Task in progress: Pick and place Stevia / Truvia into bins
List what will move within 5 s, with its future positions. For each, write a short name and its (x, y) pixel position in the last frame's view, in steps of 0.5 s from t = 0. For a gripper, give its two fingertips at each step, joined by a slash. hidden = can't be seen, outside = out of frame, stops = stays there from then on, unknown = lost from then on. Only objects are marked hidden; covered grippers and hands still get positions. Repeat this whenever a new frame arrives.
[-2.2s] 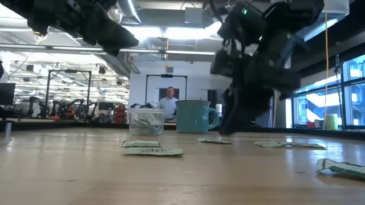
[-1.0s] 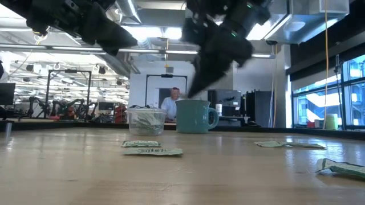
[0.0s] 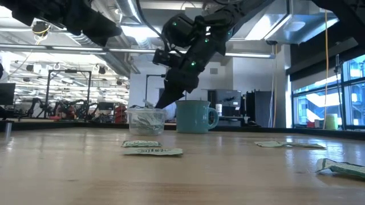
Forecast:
green sweetener packet: (151, 106) (149, 113) stops
green sweetener packet: (141, 144) (141, 144) (141, 144) (141, 144) (143, 143) (144, 136) (147, 117) (151, 99) (149, 110) stops
robot's left gripper: (120, 32)/(115, 27) (121, 33)/(116, 28) (121, 51)/(114, 48) (143, 99)/(134, 100) (139, 141)/(132, 145) (129, 147)/(129, 148) (148, 63)/(148, 63) (146, 96)/(146, 96) (145, 108)/(145, 108) (148, 67)/(147, 63) (144, 45)/(142, 40)
robot's right gripper: (156, 109)/(156, 109) (157, 102)/(158, 101) (202, 65)/(202, 67) (225, 72)/(225, 75) (225, 70)/(225, 73) (226, 70)/(226, 74) (234, 76)/(233, 79) (239, 81)/(238, 84) (246, 77)/(243, 81) (293, 99)/(288, 103) (316, 138)/(310, 136)

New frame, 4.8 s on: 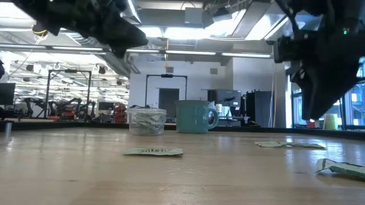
green sweetener packet: (305, 145) (306, 145) (303, 139) (264, 112) (178, 71) (156, 112) stops
robot's left gripper: (148, 42)/(146, 37) (144, 46)/(142, 41) (144, 47)/(142, 42) (141, 49)/(138, 44) (117, 66)/(112, 60) (111, 59)/(105, 53) (110, 59)/(104, 53) (110, 60)/(104, 53) (111, 59)/(104, 53) (113, 56)/(107, 49) (114, 56)/(109, 50)
robot's right gripper: (313, 119)/(306, 120) (322, 148)/(318, 146) (323, 151)/(321, 150) (280, 99)/(280, 99) (184, 73)/(184, 73) (159, 112)/(159, 112) (158, 114)/(159, 114) (177, 75)/(177, 78) (248, 90)/(245, 92) (283, 146)/(277, 144) (280, 150)/(280, 149)

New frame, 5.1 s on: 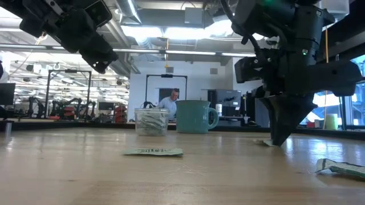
green sweetener packet: (269, 143) (186, 72) (163, 97) (153, 110) stops
green sweetener packet: (153, 151) (153, 151) (153, 151) (153, 151) (153, 151) (152, 151) (151, 148) (150, 146) (155, 106) (156, 89) (154, 108)
robot's left gripper: (116, 58)/(111, 51) (117, 60)/(113, 53) (116, 60)/(112, 54) (115, 63)/(110, 57) (116, 62)/(111, 57) (130, 61)/(121, 57) (152, 121)/(142, 122) (136, 153)/(131, 154) (138, 84)/(138, 84) (149, 95)/(149, 95) (149, 105)/(148, 106)
robot's right gripper: (278, 145)/(277, 144) (195, 73)/(195, 73) (160, 95)/(160, 95) (159, 117)/(159, 117) (169, 85)/(169, 86) (219, 53)/(218, 57) (230, 56)/(228, 60) stops

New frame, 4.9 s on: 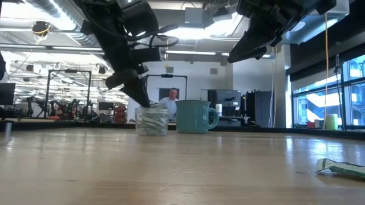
green sweetener packet: (344, 169) (344, 169) (344, 169) (344, 169) (344, 170) (348, 170) (350, 170) (349, 167) (287, 120) (194, 78) (155, 89)
robot's left gripper: (148, 107)/(147, 107) (152, 85)/(151, 86) (142, 38)/(140, 34) (134, 46)/(132, 42) (134, 48)/(132, 44) (133, 51)/(131, 47) (132, 52)/(130, 48) (132, 54)/(130, 50) (130, 56)/(127, 53) (117, 41)/(115, 38) (105, 38)/(104, 36)
robot's right gripper: (230, 56)/(229, 61) (237, 54)/(233, 60) (282, 55)/(270, 63) (357, 124)/(338, 125) (363, 172)/(346, 168) outside/(361, 173) outside/(359, 169) outside (322, 120)/(319, 120) (184, 75)/(183, 75) (153, 77)/(153, 77)

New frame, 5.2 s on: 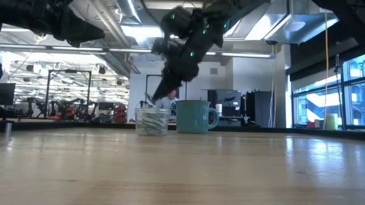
green sweetener packet: (153, 101) (153, 109) (153, 112) stops
robot's left gripper: (105, 36)/(103, 35) (105, 36)/(103, 34) (105, 36)/(103, 34) (104, 37)/(103, 35) (96, 20)/(94, 17) (96, 29)/(94, 25) (97, 38)/(97, 35) (99, 45)/(99, 42) (99, 51)/(100, 49) (99, 55)/(100, 53) (99, 55)/(99, 54)
robot's right gripper: (154, 97)/(154, 97) (157, 111)/(157, 111) (156, 111)/(156, 110) (162, 73)/(161, 75) (212, 40)/(210, 44) (262, 32)/(258, 37) (277, 42)/(274, 47) (279, 47)/(277, 51) (279, 52)/(277, 56) (277, 59)/(275, 63) (276, 62)/(274, 65)

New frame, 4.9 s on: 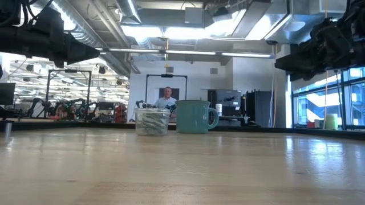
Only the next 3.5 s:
robot's right gripper: (276, 62)/(274, 65) (275, 61)/(274, 63) (275, 62)/(274, 64) (276, 63)/(274, 65) (280, 56)/(278, 59) stops

